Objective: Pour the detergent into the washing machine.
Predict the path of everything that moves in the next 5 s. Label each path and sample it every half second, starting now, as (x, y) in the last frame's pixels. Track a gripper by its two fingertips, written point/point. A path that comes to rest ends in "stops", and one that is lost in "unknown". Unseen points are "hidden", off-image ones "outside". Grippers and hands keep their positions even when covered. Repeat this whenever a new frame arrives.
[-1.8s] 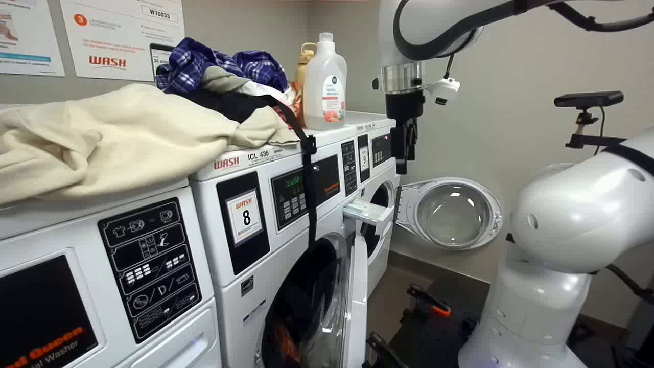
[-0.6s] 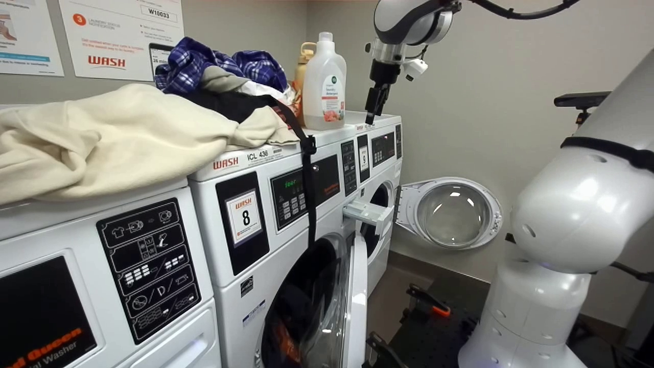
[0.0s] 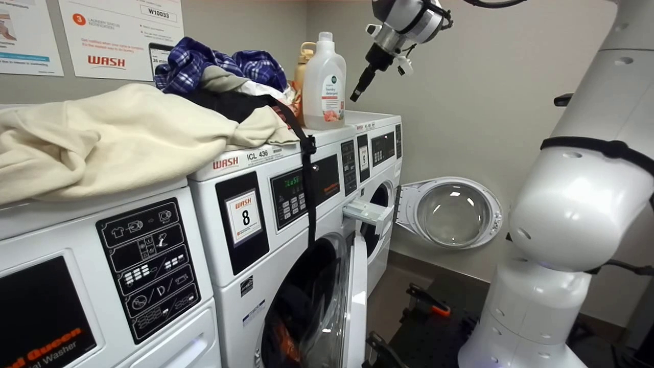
translucent detergent bottle: (325, 86) (325, 86) (325, 86) (325, 86) (325, 86) (323, 86) (321, 86) (322, 85) (326, 80) (330, 76) (340, 61)
gripper: (355, 94)/(352, 101) (356, 85)/(354, 91) (357, 82)/(351, 87) (364, 85)/(354, 87) (356, 83)/(345, 85) (349, 89)/(338, 91) (343, 91)/(334, 93) (336, 92)/(333, 93) (335, 93)/(333, 93) (340, 88)/(338, 88) (353, 68)/(351, 68)

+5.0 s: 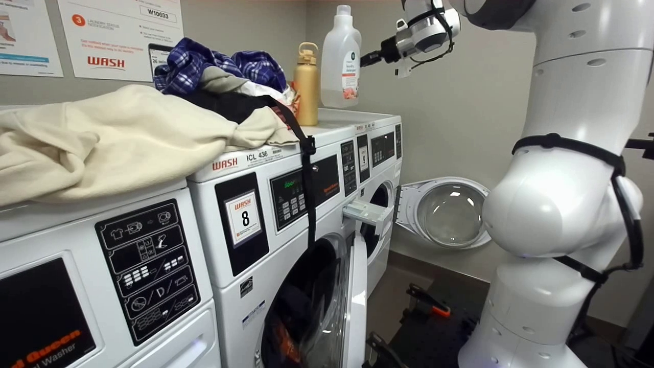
translucent detergent bottle: (340, 61) (357, 72) (375, 93) (391, 116) (394, 127) (393, 134) (387, 135) (383, 138) (388, 144) (394, 149) (399, 165)
gripper: (353, 68)/(351, 68) (371, 70)/(369, 72) (388, 83)/(386, 86) (402, 101)/(401, 105) (406, 120)/(405, 124) (399, 109)/(398, 114) (388, 101)/(387, 106) (384, 117)/(384, 121) (386, 124)/(387, 128) (393, 128)/(394, 133) (398, 141)/(400, 146)

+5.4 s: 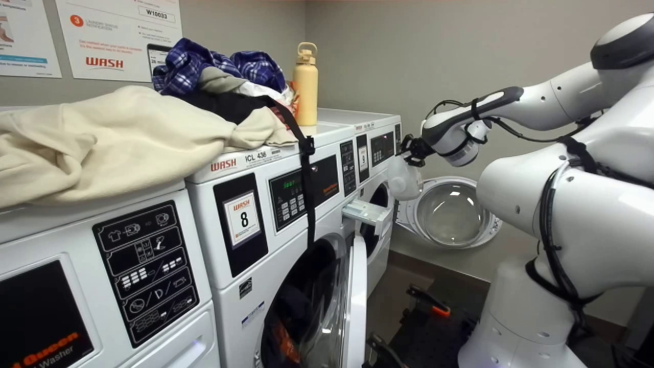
translucent detergent bottle: (403, 178) (392, 176) (384, 167) (383, 160) (384, 157) (385, 155) (387, 152) (388, 149) (386, 144) (385, 138) (379, 126)
gripper: (397, 156)/(400, 161) (385, 154)/(387, 159) (380, 143)/(382, 148) (378, 135)/(379, 140) (377, 133)/(379, 138) (377, 131)/(380, 135) (378, 129)/(381, 133) (380, 126)/(382, 130) (382, 125)/(384, 129) (387, 117)/(388, 122) (388, 103)/(387, 109)

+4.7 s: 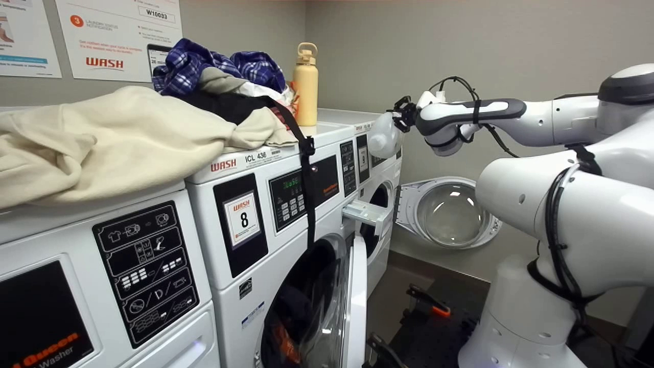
translucent detergent bottle: (384, 136) (375, 118) (363, 101) (352, 89) (344, 80) (343, 76) (341, 75) (338, 72) (333, 69) (329, 70) (326, 80)
gripper: (388, 111)/(388, 116) (385, 94)/(383, 100) (376, 77)/(374, 82) (367, 69)/(364, 73) (362, 65)/(358, 68) (364, 67)/(360, 69) (363, 71)/(359, 73) (359, 74)/(355, 75) (354, 73)/(350, 73) (351, 75)/(347, 75) (346, 78)/(342, 78)

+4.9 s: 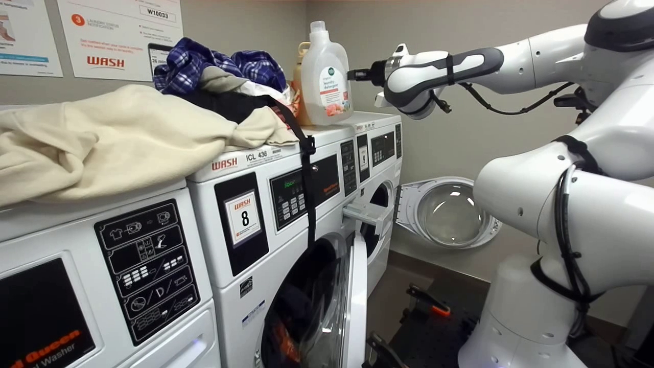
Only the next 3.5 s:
gripper: (347, 77)/(343, 77) (354, 68)/(342, 67) (358, 64)/(342, 63) (356, 58)/(340, 59) (375, 33)/(359, 37) (384, 57)/(367, 62) (402, 59)/(385, 64) (404, 61)/(387, 64)

